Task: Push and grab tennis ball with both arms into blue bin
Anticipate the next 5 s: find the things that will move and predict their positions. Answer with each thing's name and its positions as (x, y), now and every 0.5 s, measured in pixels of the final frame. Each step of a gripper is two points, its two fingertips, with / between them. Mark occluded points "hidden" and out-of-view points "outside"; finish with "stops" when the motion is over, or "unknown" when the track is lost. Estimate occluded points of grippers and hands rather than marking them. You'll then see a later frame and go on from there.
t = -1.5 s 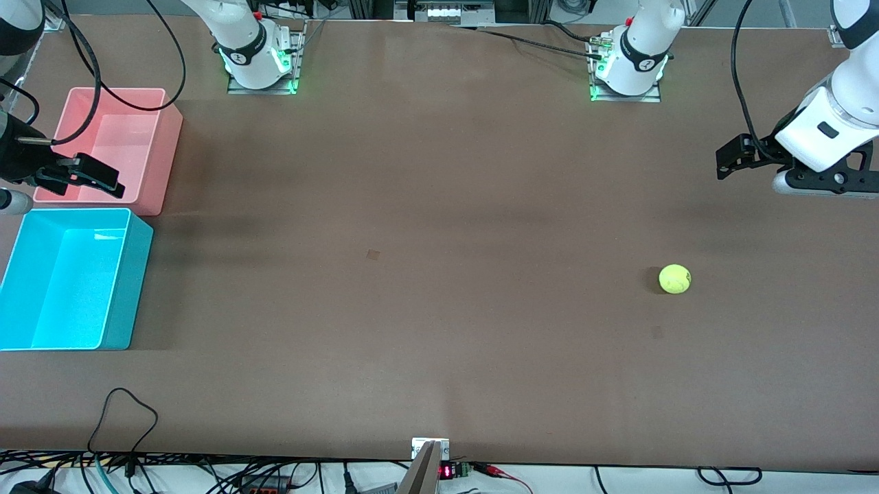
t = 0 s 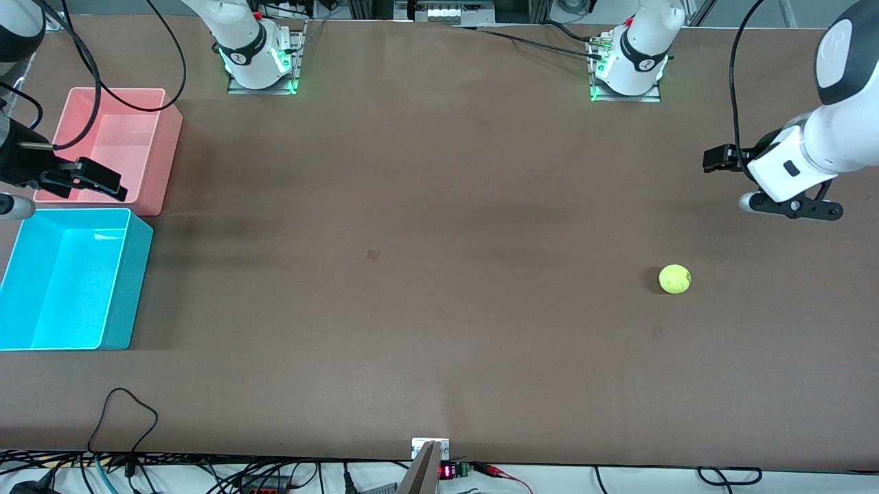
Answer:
robot's left gripper: (708, 167)/(758, 174) (720, 170)/(738, 172) (754, 195)/(755, 195) (778, 242)/(779, 243) (747, 258)/(747, 258) (729, 266)/(729, 267) (716, 277)/(716, 278) stops
robot's right gripper: (72, 194)/(123, 196) (89, 203)/(138, 205) (113, 194)/(161, 194) (160, 209)/(204, 207) (162, 208)/(207, 206) (164, 208)/(208, 205) (167, 207)/(211, 205) (184, 218)/(226, 215) (191, 216)/(232, 213) (200, 214)/(239, 212) (191, 215)/(229, 213)

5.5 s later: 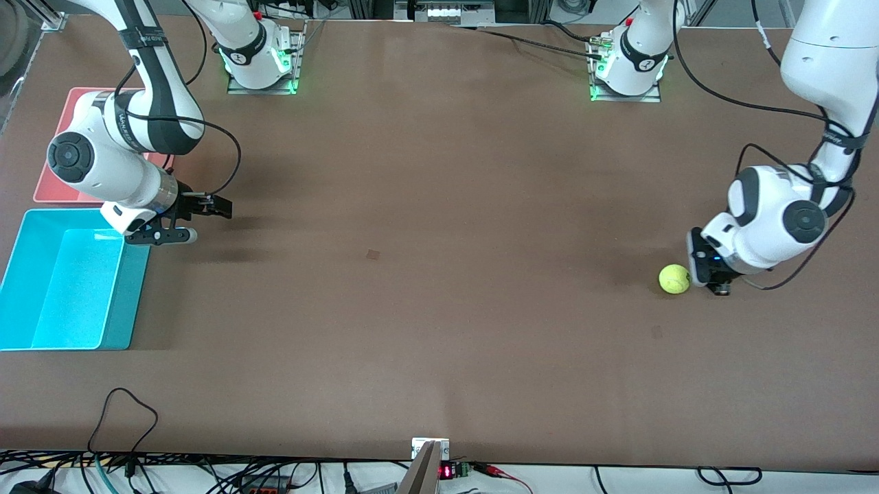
yellow tennis ball: (674, 279) (564, 281) (448, 275) (347, 263) (276, 254) (214, 244) (177, 239) (167, 238) (172, 237) stops
robot's left gripper: (701, 278)/(701, 278) (613, 278)/(613, 279) (662, 269)/(662, 269) (718, 261)/(718, 261) (747, 235)/(752, 246) (761, 203)/(789, 239) (748, 178)/(792, 208) (751, 162)/(803, 189) (734, 185)/(789, 194) (737, 158)/(793, 164) (724, 147)/(781, 156)
robot's right gripper: (190, 217)/(227, 215) (191, 217)/(227, 215) (189, 221)/(226, 219) (178, 230)/(217, 226) (169, 239)/(207, 227) (168, 244)/(203, 223) (159, 247)/(184, 216) (152, 251)/(168, 216) (157, 254)/(171, 220) (165, 251)/(178, 218) (167, 253)/(179, 220)

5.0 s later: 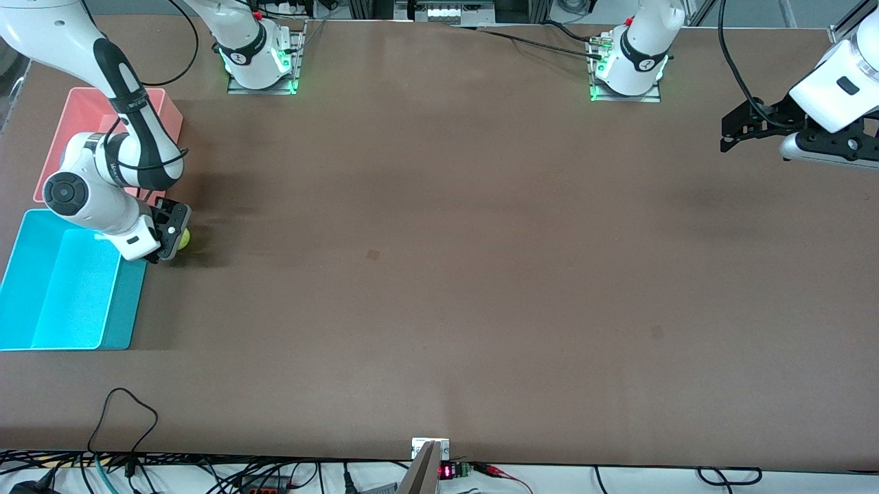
yellow tennis ball: (174, 237) (174, 237) (173, 239) (165, 249) (134, 255) (90, 245) (88, 237) (98, 236) stops
robot's left gripper: (725, 148)/(782, 156) (717, 155)/(773, 162) (686, 163)/(740, 173) (678, 162)/(732, 172) (679, 162)/(733, 172) (680, 162)/(735, 171) stops
robot's right gripper: (166, 253)/(179, 220) (168, 256)/(181, 223) (171, 252)/(181, 229) (169, 257)/(180, 235) (129, 272)/(153, 253) (72, 256)/(102, 245) (75, 244)/(103, 237) (95, 242)/(120, 236) (86, 245)/(119, 237) (41, 259)/(85, 248) (40, 229)/(90, 218)

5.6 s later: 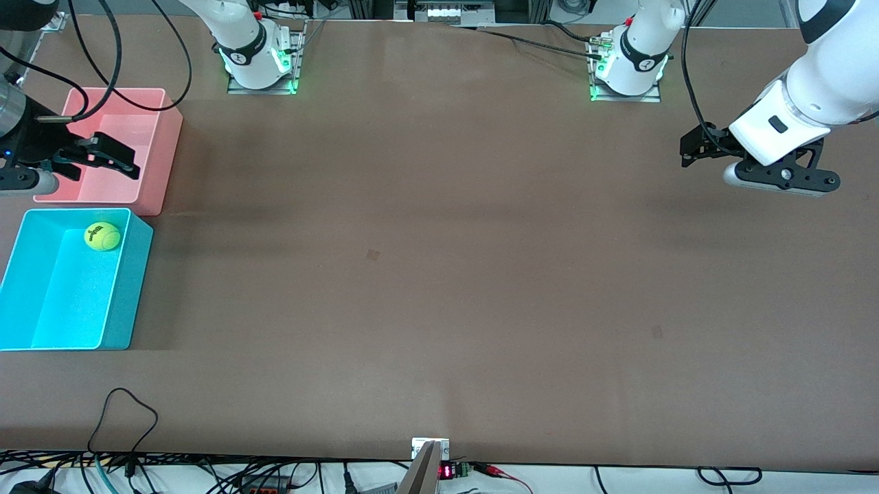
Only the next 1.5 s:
robot's left gripper: (686, 162)/(739, 169) (686, 162)/(739, 169) (698, 162)/(752, 168) (704, 162)/(759, 167)
robot's right gripper: (82, 176)/(135, 174) (79, 175)/(132, 174) (79, 180)/(131, 179) (65, 185)/(118, 186)

